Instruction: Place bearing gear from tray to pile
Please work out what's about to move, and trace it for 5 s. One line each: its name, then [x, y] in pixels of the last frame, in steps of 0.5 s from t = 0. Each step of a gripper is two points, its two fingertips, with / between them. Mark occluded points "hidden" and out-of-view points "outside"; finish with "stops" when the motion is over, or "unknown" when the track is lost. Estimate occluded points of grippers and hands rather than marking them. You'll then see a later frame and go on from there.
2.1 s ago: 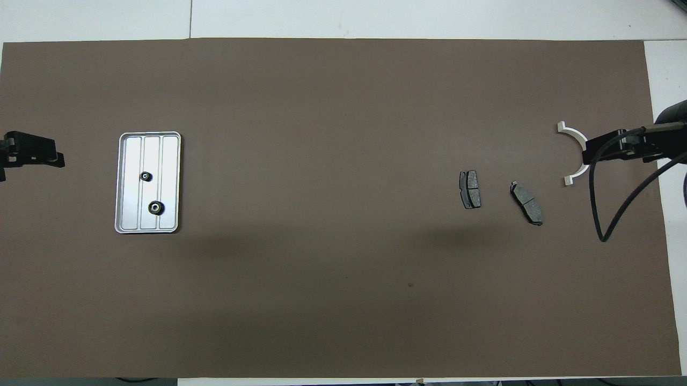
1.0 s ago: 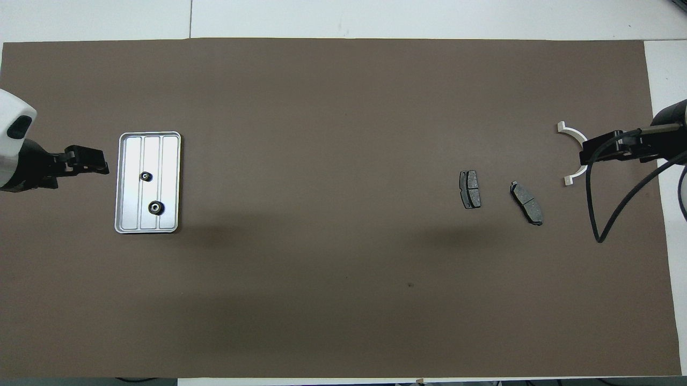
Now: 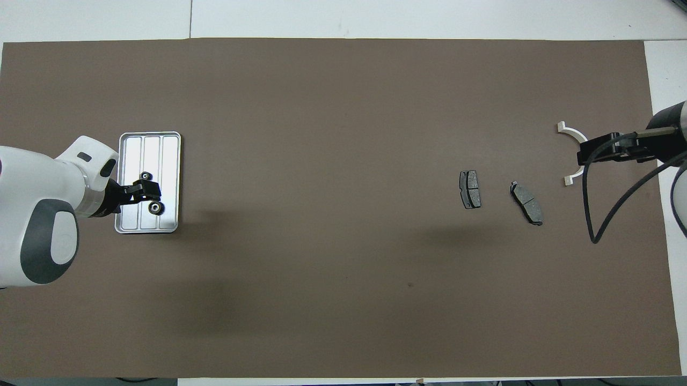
robot's left gripper: [155, 195]/[118, 206] [153, 200]/[129, 208] [161, 199]/[138, 207] [162, 199]/[140, 207] [163, 199]/[141, 207] [163, 201]/[145, 207] [156, 193]/[142, 198] [204, 160]/[190, 167] [307, 150]/[294, 158] [309, 156]/[298, 163] [310, 163]/[299, 170]

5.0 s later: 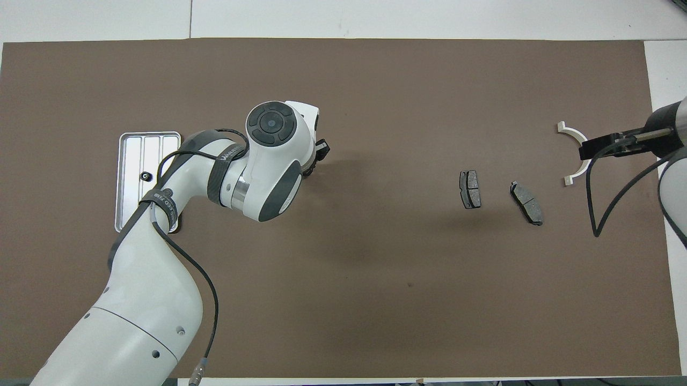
robot's left gripper: [310, 163]/[299, 170] [309, 166]/[298, 173] [308, 166]/[297, 173] [312, 161]/[292, 174] [269, 146]/[234, 167] [186, 162]/[149, 172] [147, 170]/[122, 174] [150, 170]/[132, 173] [154, 169]/[127, 174] [155, 171]/[132, 175] [150, 172]/[141, 174]
robot's right gripper: [637, 146]/[585, 154] [624, 125]/[574, 132] [620, 120]/[571, 127] [620, 120]/[572, 127] [580, 108]/[532, 114] [460, 106]/[412, 108] [363, 154]/[315, 155] [329, 174]/[286, 179] [333, 172]/[292, 177] [335, 170]/[297, 178] [326, 166]/[288, 173]

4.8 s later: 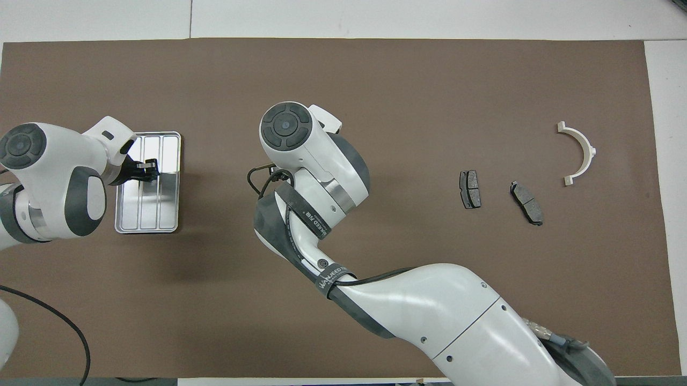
small black bearing gear: [146, 176] [146, 176] [140, 172] [132, 172] [120, 173] [107, 174] [105, 172] [117, 170] hidden hidden hidden
robot's left gripper: [153, 172]/[138, 174] [150, 172]/[140, 174] [144, 169]/[134, 171] [137, 167]/[127, 169] [124, 172]/[114, 175] [112, 171]/[101, 174] [110, 169]/[98, 173] [123, 166]/[111, 171] [176, 153]/[166, 158] [300, 150]/[291, 155] [322, 154]/[314, 159]
robot's right gripper: [329, 169]/[291, 176] [323, 163]/[286, 170] [319, 165]/[283, 172] [319, 165]/[283, 172] [319, 166]/[283, 173] [319, 168]/[285, 175] [308, 168]/[293, 171] [316, 161]/[303, 163] [373, 126]/[359, 129] [493, 93]/[479, 98] [539, 108]/[526, 114]

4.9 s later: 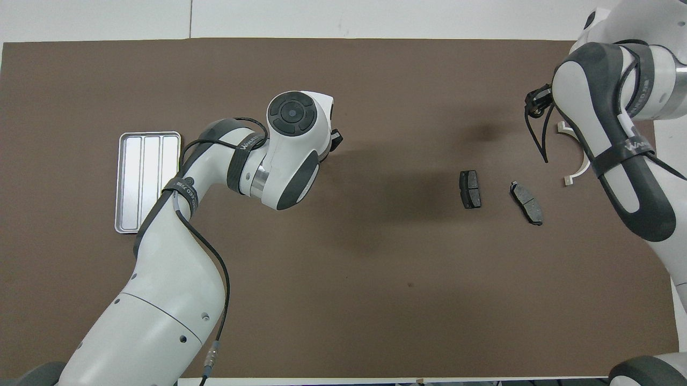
robot's left gripper: [321, 154]/[314, 159] [323, 153]/[315, 158] [324, 155]/[316, 160] [325, 157]/[316, 163] [309, 133]/[279, 155] [165, 106]/[121, 132] [55, 139]/outside [62, 153]/[6, 169] [64, 158]/[9, 173] [68, 159]/[13, 173] [71, 159]/[16, 172]
robot's right gripper: [542, 104]/[529, 110] [536, 127]/[525, 132] [534, 135]/[523, 141] [529, 139]/[518, 145] [538, 134]/[511, 147] [540, 114]/[506, 130] [492, 100]/[452, 113] [397, 126]/[355, 133] [340, 149]/[300, 157] [332, 153]/[294, 161] [340, 153]/[303, 160]

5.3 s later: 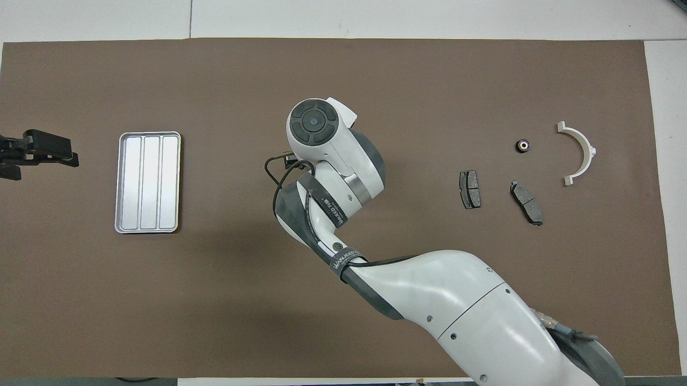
robot's right gripper: [338, 157]/[302, 163] [338, 162]/[306, 168] [326, 164]/[317, 165] [349, 146]/[340, 147] [475, 97]/[465, 100] [502, 122]/[493, 125] [497, 137]/[489, 141] [498, 142]/[489, 145] [494, 149]/[486, 152] [500, 147]/[478, 155] [512, 117]/[475, 130]

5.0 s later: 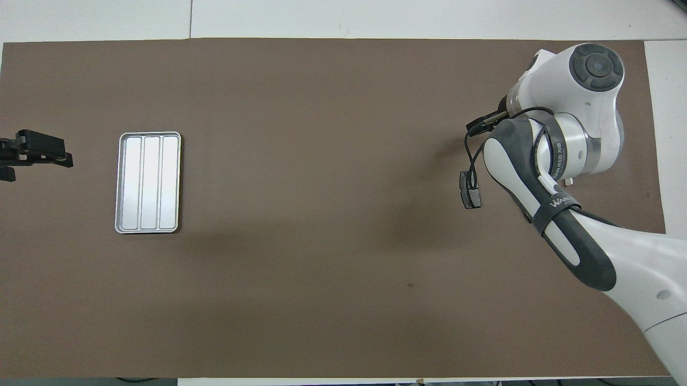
robot's right gripper: [512, 118]/[475, 130] [535, 107]/[492, 121] [594, 128]/[540, 139] [609, 153]/[552, 160] [614, 152]/[556, 158] [614, 151]/[558, 155] [620, 156]/[564, 158] [630, 169]/[573, 171] [633, 184]/[575, 186] stops

